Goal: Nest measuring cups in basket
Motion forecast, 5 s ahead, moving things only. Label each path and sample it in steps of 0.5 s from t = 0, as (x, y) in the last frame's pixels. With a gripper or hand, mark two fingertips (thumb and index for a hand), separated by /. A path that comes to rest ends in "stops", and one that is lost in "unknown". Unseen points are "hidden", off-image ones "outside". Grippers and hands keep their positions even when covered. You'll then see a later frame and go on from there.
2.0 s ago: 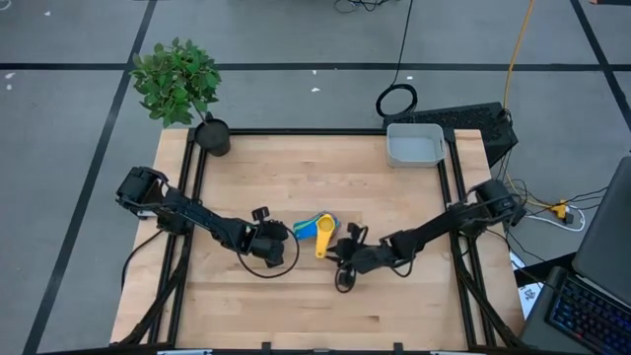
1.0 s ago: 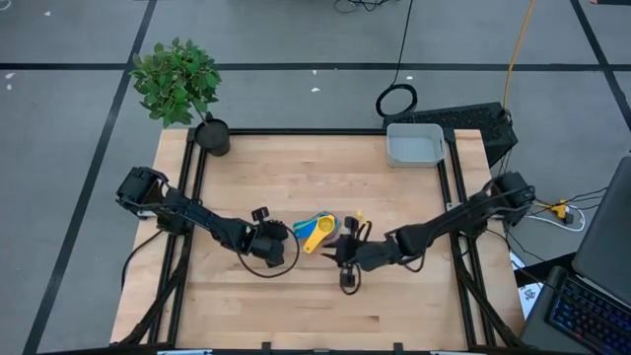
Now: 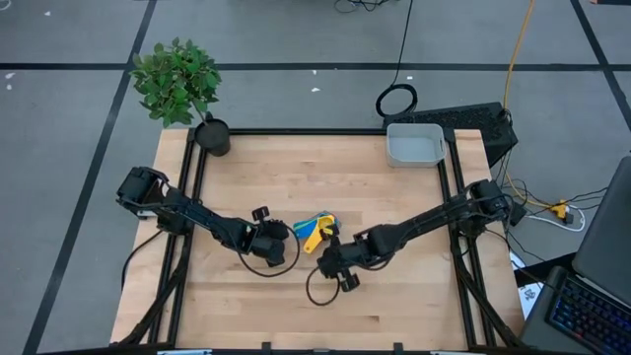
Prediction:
robot's left gripper: (282, 228)/(285, 236) (281, 230)/(284, 238) (283, 220)/(285, 229) (276, 219)/(278, 228) (276, 216)/(278, 225) (276, 217)/(278, 226) (276, 217)/(278, 226) (275, 219)/(277, 228) (274, 212)/(276, 220) (278, 215)/(281, 227) (286, 212)/(289, 224)
robot's right gripper: (321, 261)/(321, 261) (322, 256)/(322, 256) (316, 259)/(316, 259) (324, 262)/(324, 262) (320, 257)/(320, 257) (303, 242)/(303, 242) (297, 240)/(297, 240) (295, 231)/(295, 231) (316, 240)/(316, 240) (365, 233)/(365, 231) (406, 228)/(408, 225)

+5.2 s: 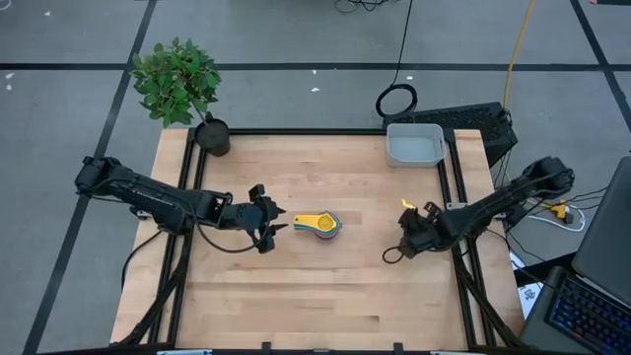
robot's left gripper: (286, 212)/(288, 224) (286, 207)/(290, 219) (286, 206)/(289, 218) (286, 205)/(289, 217) (291, 213)/(293, 225) (301, 211)/(303, 223) (296, 207)/(299, 220) (296, 206)/(298, 219) (297, 215)/(298, 227) (298, 205)/(298, 222) (301, 211)/(300, 232)
robot's right gripper: (404, 228)/(404, 227) (388, 224)/(388, 224) (391, 223)/(391, 223) (390, 218)/(390, 218) (384, 214)/(384, 214) (384, 207)/(384, 207) (392, 206)/(392, 206) (398, 208)/(398, 208) (395, 210)/(395, 210) stops

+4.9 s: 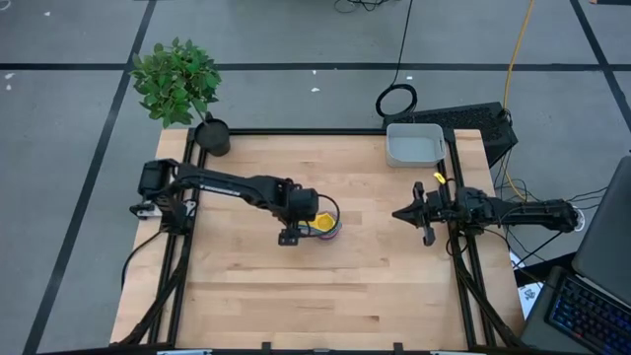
yellow measuring cup: (317, 222) (317, 222) (317, 222) (317, 222) (317, 222) (319, 222) (320, 222) (322, 221) (328, 208) (349, 166) (362, 153)
stack of multicolored measuring cups: (320, 226) (320, 226) (320, 226) (321, 226) (321, 226) (323, 226) (325, 225) (327, 225) (333, 212) (356, 170) (370, 157)
robot's left gripper: (301, 211)/(299, 232) (304, 215)/(302, 235) (306, 218)/(305, 237) (306, 215)/(304, 234) (311, 214)/(309, 233) (309, 218)/(308, 229) (310, 218)/(309, 229) (313, 217)/(312, 226) (316, 209)/(315, 218) (339, 169)/(339, 178) (358, 138)/(358, 148)

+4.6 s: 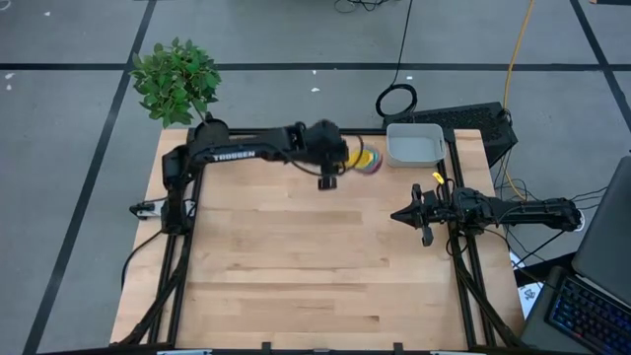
yellow measuring cup: (354, 157) (364, 152) (375, 148) (366, 165) (358, 183) stops
stack of multicolored measuring cups: (361, 160) (372, 156) (383, 152) (371, 168) (362, 186) (360, 190) stops
robot's left gripper: (343, 157)/(343, 167) (362, 141)/(362, 151) (370, 143)/(371, 153) (354, 161)/(354, 170) (346, 183)/(345, 192) (344, 183)/(343, 192) (345, 181)/(344, 195) (344, 174)/(343, 193) (330, 158)/(330, 179) (310, 152)/(312, 172) (275, 190)/(279, 207)
robot's right gripper: (392, 215)/(392, 215) (392, 215)/(392, 215) (390, 217)/(390, 217) (391, 213)/(391, 213) (392, 213)/(392, 213) (392, 215)/(392, 215) (392, 216)/(392, 216) (392, 216)/(392, 216) (391, 216)/(391, 216) (395, 204)/(395, 203) (379, 195)/(379, 194)

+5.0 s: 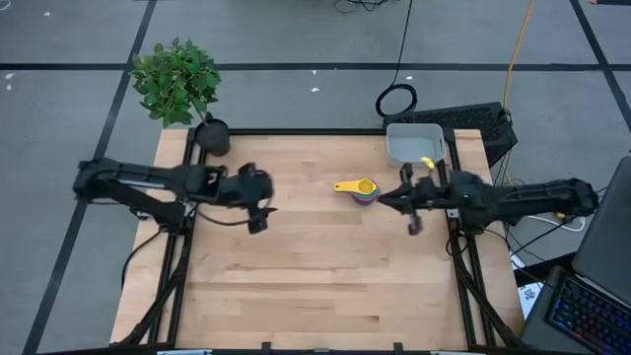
yellow measuring cup: (357, 186) (357, 186) (357, 186) (357, 186) (357, 186) (357, 186) (367, 190) (372, 191) stops
stack of multicolored measuring cups: (360, 191) (360, 191) (360, 191) (360, 191) (360, 191) (360, 191) (370, 194) (375, 196) stops
robot's left gripper: (275, 190)/(279, 207) (260, 199)/(264, 214) (262, 203)/(265, 218) stops
robot's right gripper: (379, 195)/(379, 194) (342, 184)/(343, 182) (338, 185)/(341, 171) (339, 189)/(341, 175) (344, 192)/(347, 179) (344, 188)/(348, 175) (350, 198)/(353, 185) (354, 198)/(357, 185) (360, 198)/(363, 185) (360, 198)/(363, 184) (364, 201)/(366, 188)

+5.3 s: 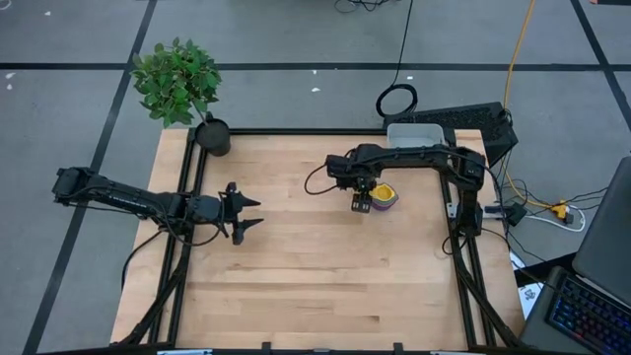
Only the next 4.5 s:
yellow measuring cup: (375, 192) (376, 193) (377, 193) (380, 195) (387, 186) (401, 163) (415, 141) stops
stack of multicolored measuring cups: (378, 196) (380, 197) (382, 198) (385, 201) (391, 194) (403, 172) (416, 151) (420, 144) stops
human hand: outside outside outside outside outside outside outside (447, 353)/(459, 346) (446, 352)/(458, 341) (442, 351)/(452, 334)
robot's right gripper: (364, 197)/(366, 184) (367, 199)/(369, 186) (367, 200)/(369, 187) (368, 202)/(368, 195) (374, 199)/(373, 192) (388, 164)/(389, 157) (401, 135)/(401, 134) (407, 123)/(407, 122) stops

